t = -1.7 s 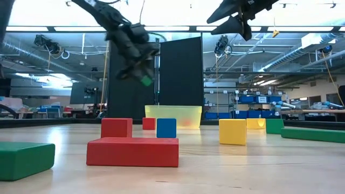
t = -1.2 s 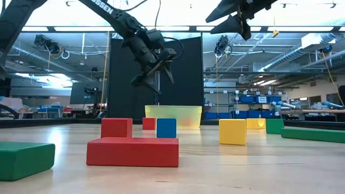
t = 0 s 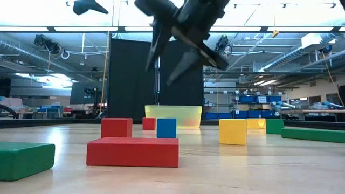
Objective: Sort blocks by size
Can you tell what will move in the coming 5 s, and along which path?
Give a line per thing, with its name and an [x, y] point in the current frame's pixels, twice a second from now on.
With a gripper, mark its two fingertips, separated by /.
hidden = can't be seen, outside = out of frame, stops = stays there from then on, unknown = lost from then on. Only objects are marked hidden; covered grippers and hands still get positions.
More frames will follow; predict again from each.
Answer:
blue cube: [166, 128] [166, 128] [150, 112] [130, 93] [110, 73] hidden hidden hidden hidden hidden hidden
robot's left gripper: [108, 14]/outside [101, 3]/outside [100, 2]/outside [100, 2]/outside outside outside outside outside outside [105, 44]/[114, 32] [125, 78]/[134, 71]
robot's right gripper: [148, 70]/[169, 83] [142, 96]/[178, 105] [153, 108]/[188, 114] [151, 128]/[185, 132] [126, 102]/[143, 109] outside outside outside outside outside/[127, 2] [166, 20]/[176, 23]

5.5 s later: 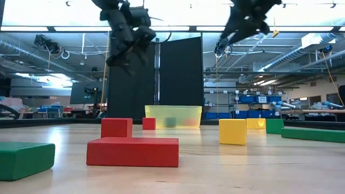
small red cube: [149, 123] [149, 123] [150, 123] [150, 123] [150, 123] [150, 123] [151, 123] [151, 123] [164, 77] [155, 121] [155, 121]
robot's left gripper: [134, 77]/[147, 67] [141, 94]/[161, 87] [148, 117]/[172, 111] [151, 108]/[177, 103] [141, 112]/[166, 109] [139, 123]/[164, 120] [144, 126]/[161, 124] [148, 124]/[157, 123] [162, 78]/[169, 75] [154, 85]/[169, 78] [148, 53]/[160, 42]
robot's right gripper: [221, 38]/[229, 44] [240, 34]/[246, 38] [238, 34]/[243, 39] [238, 34]/[243, 39] [238, 34]/[243, 39] [237, 32]/[241, 37] [235, 30]/[240, 35] [235, 30]/[240, 35] [234, 29]/[239, 35] [223, 34]/[229, 41] [258, 82]/[273, 84]

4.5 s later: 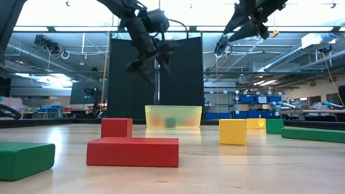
yellow arch block: [256, 123] [256, 123] [256, 123] [256, 123] [255, 123] [250, 122] [240, 118] [229, 113] [192, 84] [178, 113] [177, 122]
robot's left gripper: [154, 85]/[169, 78] [148, 53]/[160, 42] [145, 51]/[156, 40] [140, 45]/[151, 34] [140, 45]/[150, 34] [140, 45]/[151, 34] [140, 45]/[151, 34] [139, 45]/[151, 35] [140, 45]/[151, 34] [128, 40]/[140, 29] [105, 87]/[121, 85]
robot's right gripper: [223, 34]/[229, 41] [258, 82]/[273, 84] [247, 108]/[267, 108] [248, 113]/[266, 113] [254, 124]/[270, 125] [256, 124]/[262, 124] [253, 123]/[255, 123] [238, 113]/[240, 114] [197, 78]/[199, 79] [177, 78]/[187, 84] [183, 41]/[193, 50]

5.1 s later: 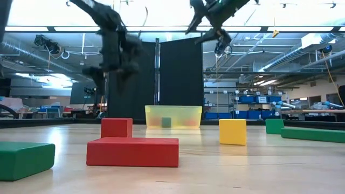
robot's left gripper: [103, 95]/[119, 94] [114, 112]/[131, 109] [111, 109]/[128, 106] [117, 104]/[134, 100] [115, 102]/[130, 100] [114, 90]/[124, 90] [102, 109]/[113, 110] [110, 111]/[122, 109] [118, 105]/[129, 102] [143, 102]/[150, 102] [133, 100]/[133, 100]
robot's right gripper: [185, 34]/[195, 43] [191, 17]/[200, 27] [190, 17]/[199, 27] [189, 18]/[197, 28] [188, 15]/[196, 25] [188, 13]/[194, 23] [187, 13]/[194, 23] [188, 16]/[195, 25] [187, 13]/[194, 23] [196, 7]/[202, 17] [206, 3]/[213, 12]

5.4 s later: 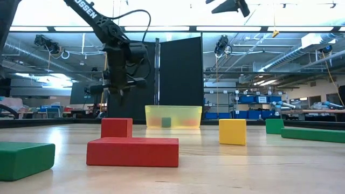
robot's left gripper: [121, 108]/[122, 108] [113, 110]/[122, 108] [110, 120]/[127, 117] [106, 122]/[124, 119] [106, 125]/[124, 122] [106, 126]/[123, 123] [106, 127]/[120, 125] [106, 129]/[119, 127] [105, 128]/[118, 127] [106, 125]/[118, 125] [105, 124]/[117, 124]
robot's right gripper: [205, 3]/[211, 13] [204, 1]/[209, 11] outside/[208, 9] stops

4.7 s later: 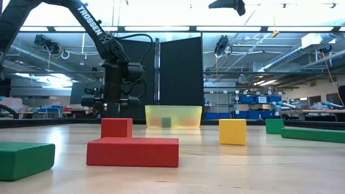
flat blue block: hidden hidden hidden hidden hidden [123, 59] [89, 13] [42, 0] hidden hidden hidden
robot's left gripper: [105, 124]/[117, 124] [107, 124]/[117, 124] [109, 125]/[116, 124] [117, 124]/[125, 123] [117, 113]/[125, 112] [125, 64]/[131, 60] [85, 15]/[85, 1] outside outside outside outside
robot's right gripper: outside/[208, 7] outside/[208, 7] outside/[208, 7] outside/[208, 8] outside/[208, 8] [195, 20]/[200, 30] [182, 47]/[189, 56] [173, 84]/[181, 89] [168, 103]/[174, 105] [167, 106]/[170, 107] [160, 108]/[164, 109]

